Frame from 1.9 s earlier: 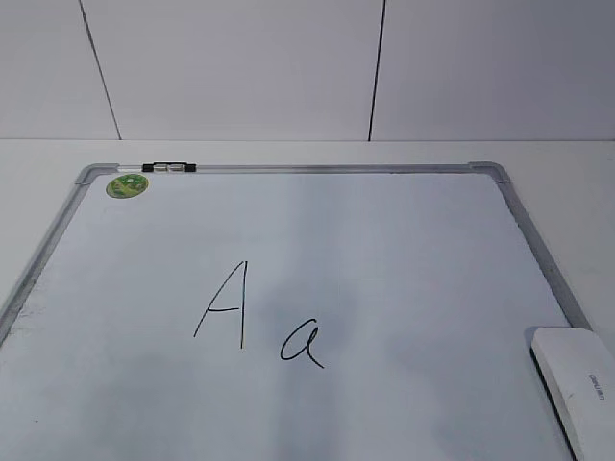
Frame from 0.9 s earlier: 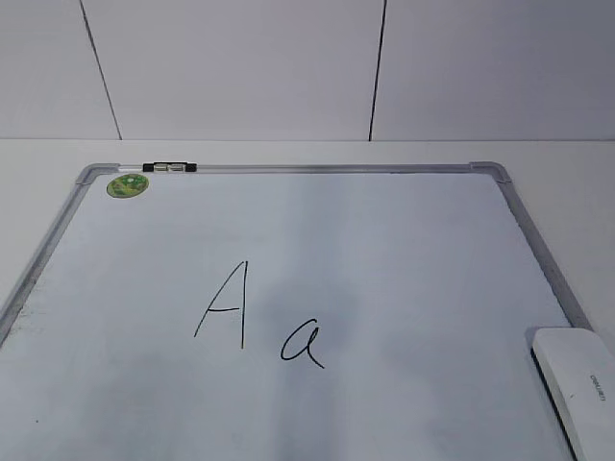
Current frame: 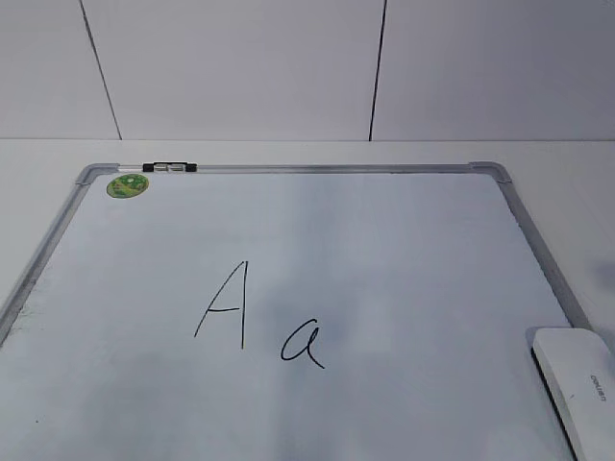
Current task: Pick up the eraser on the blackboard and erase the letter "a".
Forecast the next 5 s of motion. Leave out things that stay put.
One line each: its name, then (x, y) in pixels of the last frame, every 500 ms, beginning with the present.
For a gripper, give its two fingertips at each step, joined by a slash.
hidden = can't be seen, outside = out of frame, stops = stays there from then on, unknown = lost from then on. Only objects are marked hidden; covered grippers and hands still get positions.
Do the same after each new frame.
robot's right gripper: outside outside outside outside outside (606, 410)/outside (591, 426)/outside (584, 433)/outside (570, 399)/outside (566, 395)/outside (566, 395)/outside

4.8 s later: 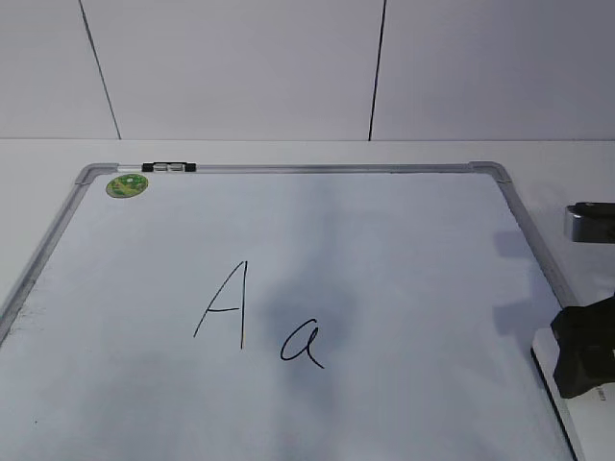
robot's right gripper: (566, 395)/outside (564, 403)/outside (562, 405)/outside (556, 403)/outside stops

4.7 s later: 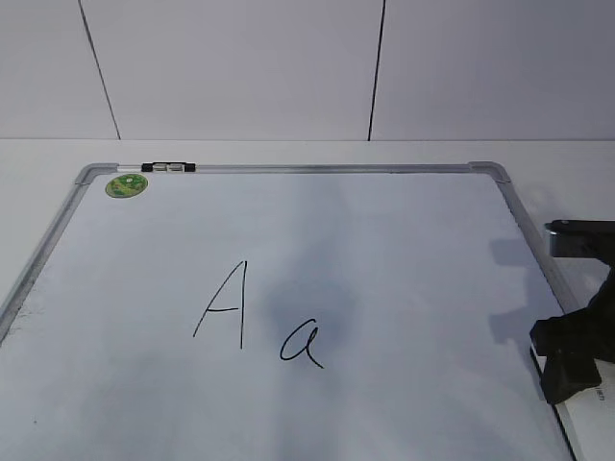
white board eraser: (592, 401) (592, 401) (592, 401) (593, 398) (594, 394) (596, 391) (605, 364) (608, 359) (607, 358) (604, 360) (603, 360)
robot's left gripper: outside outside outside outside outside outside (5, 239)/(31, 238) (30, 276)/(54, 275) (35, 277)/(59, 276) (32, 282)/(55, 282) (32, 293)/(56, 292)
robot's right gripper: (554, 401)/outside (554, 401)/outside (553, 401)/outside (548, 392)/(613, 394) (552, 383)/outside (558, 389)/outside (569, 363)/outside (573, 354)/outside (572, 354)/outside (565, 355)/outside (566, 355)/outside

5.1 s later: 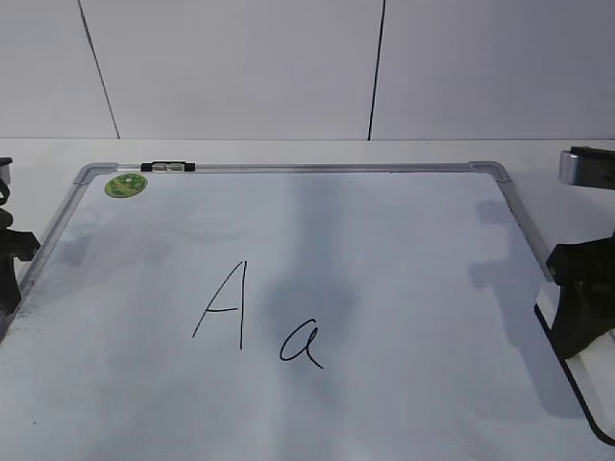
white board eraser: (603, 360) (603, 360) (603, 360) (603, 360) (573, 341) (487, 316) (412, 311) (382, 320) (369, 321) (366, 328) (350, 343)
robot's left gripper: (32, 295)/(56, 294) (35, 302)/(58, 301) (45, 301)/(49, 301) stops
robot's right gripper: (566, 355)/outside (566, 355)/outside (566, 355)/outside (566, 355)/outside (547, 349)/(613, 348) (446, 294)/(500, 277) (363, 320)/(411, 294) (349, 335)/(395, 309) (331, 325)/(376, 301) (330, 340)/(374, 315) (325, 343)/(369, 318)

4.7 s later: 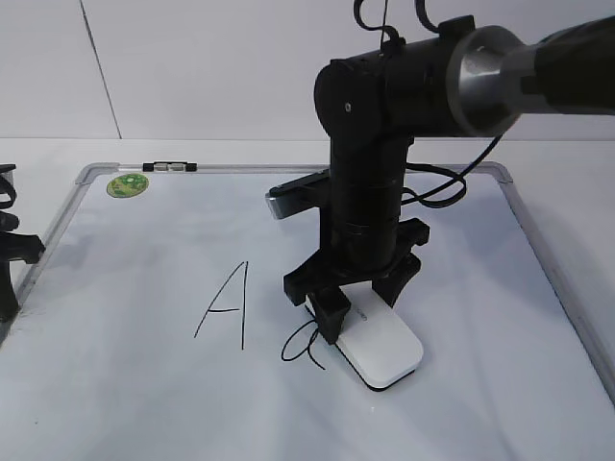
white board eraser: (365, 331) (338, 351) (327, 360) (333, 354) (339, 349) (343, 345) (316, 368) (325, 318) (335, 268) (391, 216) (492, 162)
robot's right gripper: (329, 340)/(373, 315) (305, 360)/(349, 331) (289, 377)/(333, 342) (298, 368)/(342, 334) (331, 336)/(376, 310) (307, 358)/(351, 326) (274, 392)/(320, 353) (274, 385)/(319, 344) (272, 312)/(321, 274) (348, 171)/(407, 144) (466, 86)/(535, 69)

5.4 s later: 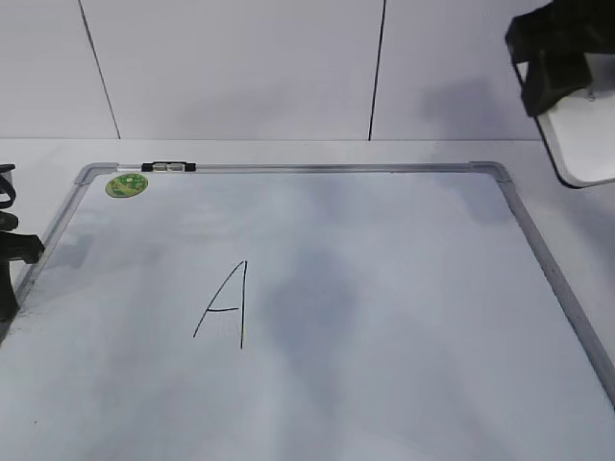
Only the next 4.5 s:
white board eraser: (580, 115) (613, 178) (613, 222) (602, 238) (585, 249) (569, 261) (559, 262) (549, 263) (543, 265) (543, 269)
robot's right gripper: (537, 105)/(612, 88) (612, 157)/outside outside outside (564, 235)/outside (531, 256)/(592, 243) (509, 273)/(566, 261) (506, 246)/(562, 239) (500, 266)/(555, 260) (502, 264)/(559, 257)

